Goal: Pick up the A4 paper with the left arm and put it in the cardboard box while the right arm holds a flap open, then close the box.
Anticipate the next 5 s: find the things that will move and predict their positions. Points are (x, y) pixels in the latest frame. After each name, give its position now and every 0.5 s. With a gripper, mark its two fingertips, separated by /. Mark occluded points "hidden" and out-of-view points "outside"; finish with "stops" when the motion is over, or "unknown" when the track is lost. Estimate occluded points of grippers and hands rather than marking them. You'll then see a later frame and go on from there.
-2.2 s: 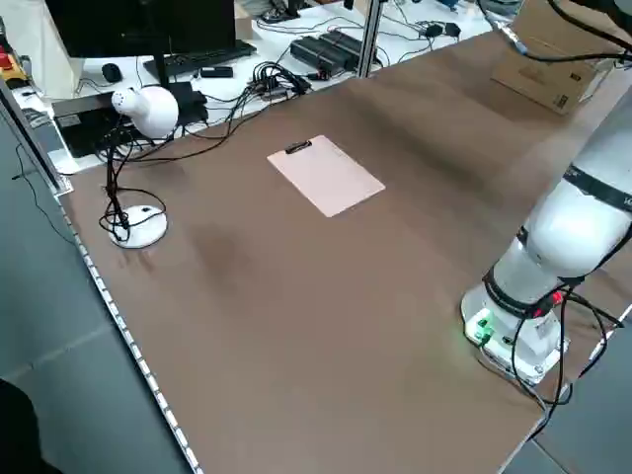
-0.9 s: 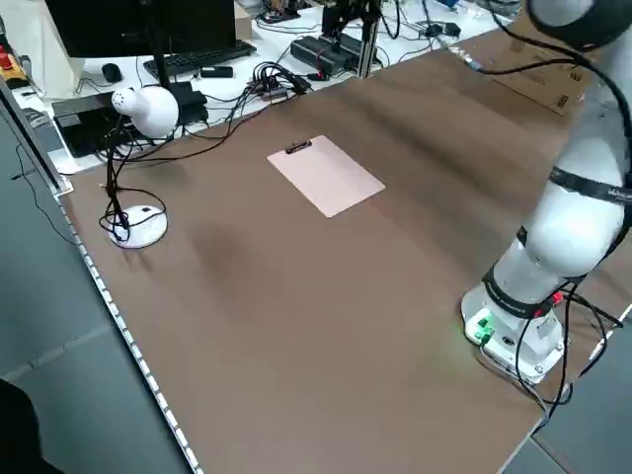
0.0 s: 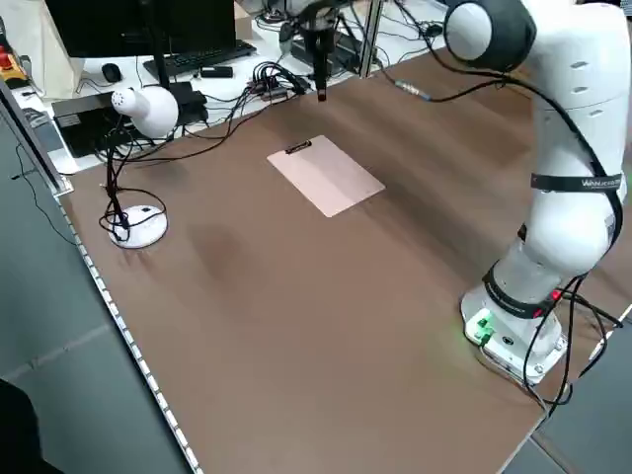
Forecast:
pale pink A4 paper with black clip: (326, 176) (326, 176) (326, 176) (326, 176) (326, 176) (326, 176) (326, 176) (325, 175) (324, 174) (320, 175) (316, 167)
cardboard box: (556, 54) (556, 54) (556, 54) (556, 54) (556, 54) (554, 55) (552, 56) (544, 57) (535, 57) (510, 70) (491, 80)
black robot gripper: (320, 101)/(324, 100) (313, 121)/(318, 120) (307, 141)/(312, 140) (302, 153)/(307, 152) (298, 154)/(304, 153) (297, 155)/(303, 154) (296, 155)/(302, 154) (295, 154)/(301, 153) (294, 152)/(300, 151) (294, 150)/(300, 149) (293, 136)/(299, 134)

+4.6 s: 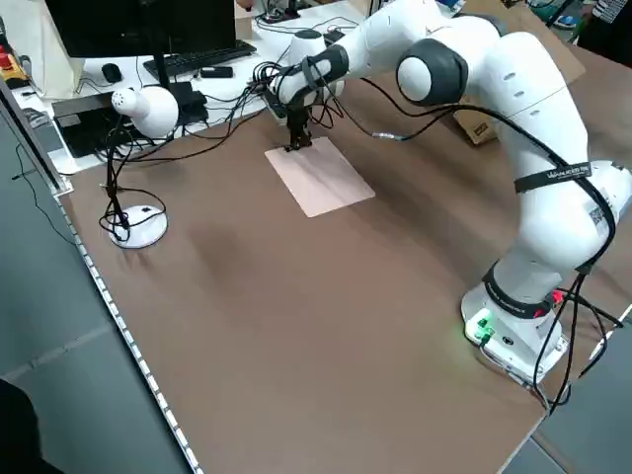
pale pink A4 paper with black clip: (319, 176) (315, 165) (321, 147) (343, 121) (364, 95) (407, 72) (448, 50) (488, 29) (528, 8) stops
cardboard box: (505, 73) (488, 82) (478, 87) stops
black robot gripper: (294, 150)/(300, 149) (292, 132)/(298, 131) (298, 111)/(304, 109) (313, 85)/(320, 83) (329, 58)/(336, 56) (368, 37)/(376, 35) outside outside outside outside outside

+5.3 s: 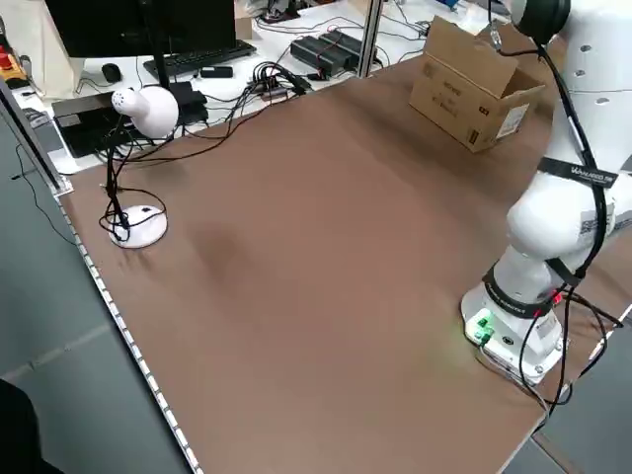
pale pink A4 paper with black clip: (528, 10) (513, 15) (499, 21) (497, 36) (499, 48) (502, 57) (498, 58) (494, 59) hidden hidden hidden
black robot gripper: outside outside outside (460, 12)/(467, 9) (461, 19)/(468, 16) (463, 32)/(470, 29) (459, 35)/(472, 29) (454, 39)/(473, 29) (460, 39)/(473, 35) (451, 39)/(463, 40) (442, 39)/(454, 45)

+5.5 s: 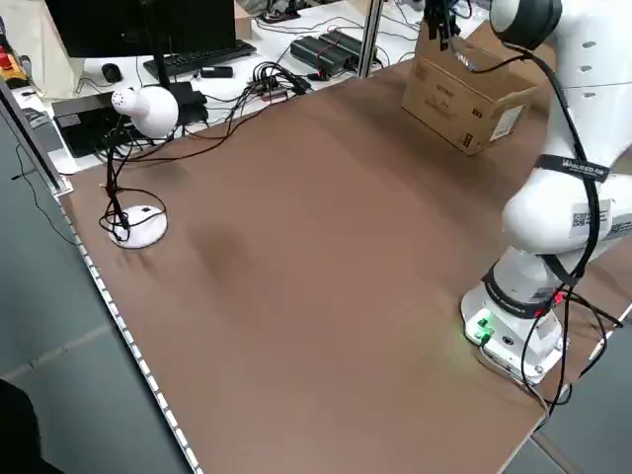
black robot gripper: (433, 39)/(444, 50) (448, 42)/(455, 45) (456, 50)/(461, 49) (451, 67)/(457, 66) (450, 70)/(456, 69) (447, 69)/(453, 68) (434, 54)/(441, 53) (422, 39)/(428, 39) (412, 27)/(419, 27) outside outside

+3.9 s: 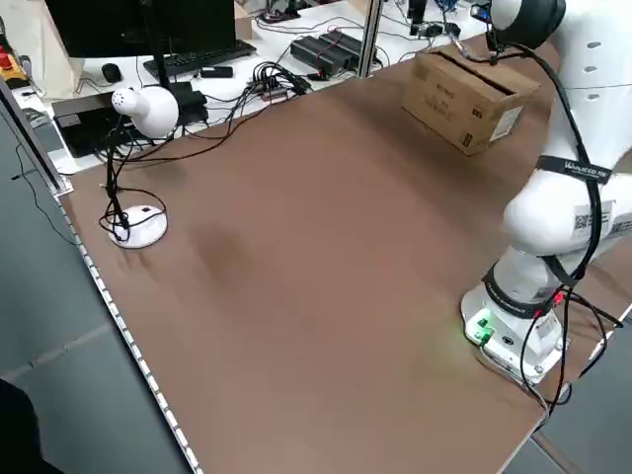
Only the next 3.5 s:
black robot gripper: (412, 27)/(419, 27) outside outside outside outside (357, 9)/(389, 4) (355, 11)/(387, 5) (354, 14)/(385, 7)

